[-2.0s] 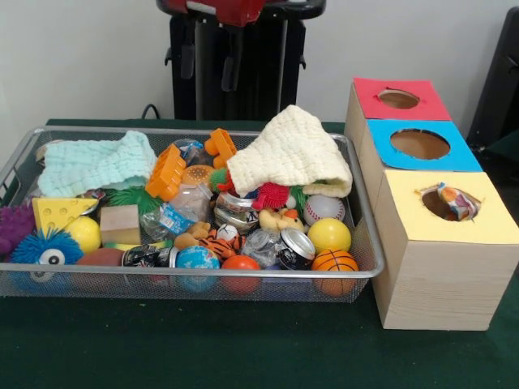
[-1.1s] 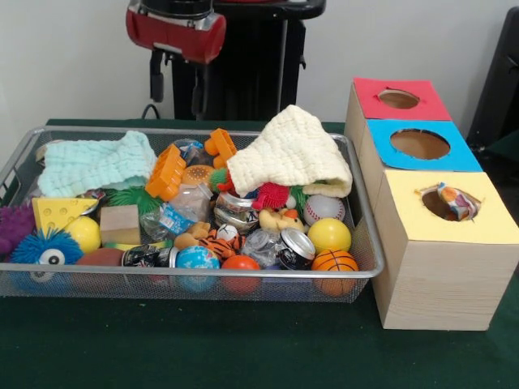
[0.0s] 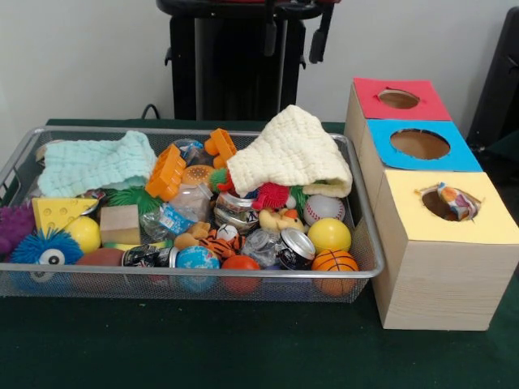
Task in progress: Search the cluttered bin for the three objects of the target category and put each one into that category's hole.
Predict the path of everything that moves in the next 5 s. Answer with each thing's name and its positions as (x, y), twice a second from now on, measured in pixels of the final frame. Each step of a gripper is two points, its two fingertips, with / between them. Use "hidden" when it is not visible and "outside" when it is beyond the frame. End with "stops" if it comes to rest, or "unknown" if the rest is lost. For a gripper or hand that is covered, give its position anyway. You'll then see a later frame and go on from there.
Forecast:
mint green cloth: (97, 165) (97, 165) (97, 165) (97, 165) (91, 164) (86, 162) (88, 166) (94, 169) (100, 172) stops
long orange toy brick: (165, 173) (165, 173) (165, 173) (165, 174) (153, 173) (144, 172) (144, 180) (167, 176) (183, 169) stops
green spiky ball: (135, 202) (135, 202) (135, 202) (135, 202) (130, 201) (128, 202) (126, 208) (138, 205) (147, 199) stops
gripper: (302, 62)/(267, 56) (262, 102)/(228, 97) (205, 144)/(174, 138) (167, 164)/(140, 158) (141, 165)/(116, 159) (125, 164)/(99, 158) (119, 171)/(92, 166) (117, 179)/(102, 177) (124, 181)/(124, 181) (110, 142)/(110, 142) (92, 92)/(92, 92)

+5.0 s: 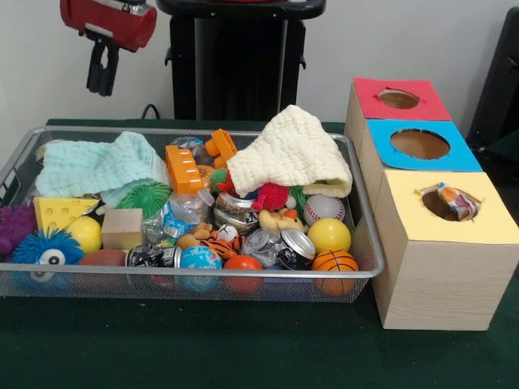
green spiky ball: (145, 200) (145, 200) (145, 200) (145, 201) (146, 202) (146, 202) (146, 202) (146, 201) (146, 201) (143, 198) (135, 194)
gripper: (92, 92)/(92, 92) (111, 103)/(81, 94) (124, 119)/(98, 112) (155, 148)/(130, 142) (169, 164)/(143, 159) (166, 163)/(140, 157) (161, 163)/(135, 156) (141, 142)/(114, 133) (130, 163)/(104, 154) (138, 186)/(120, 180) (125, 185)/(125, 185)

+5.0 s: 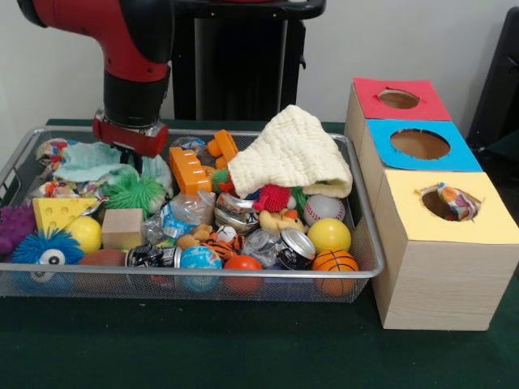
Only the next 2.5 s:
mint green cloth: (112, 166) (106, 166) (115, 159) (139, 135) (202, 115) (230, 159)
gripper: (124, 185)/(124, 185) (118, 169)/(118, 169) (122, 145)/(122, 145) (152, 108)/(152, 108) (223, 83)/(223, 83) (257, 84)/(235, 82)

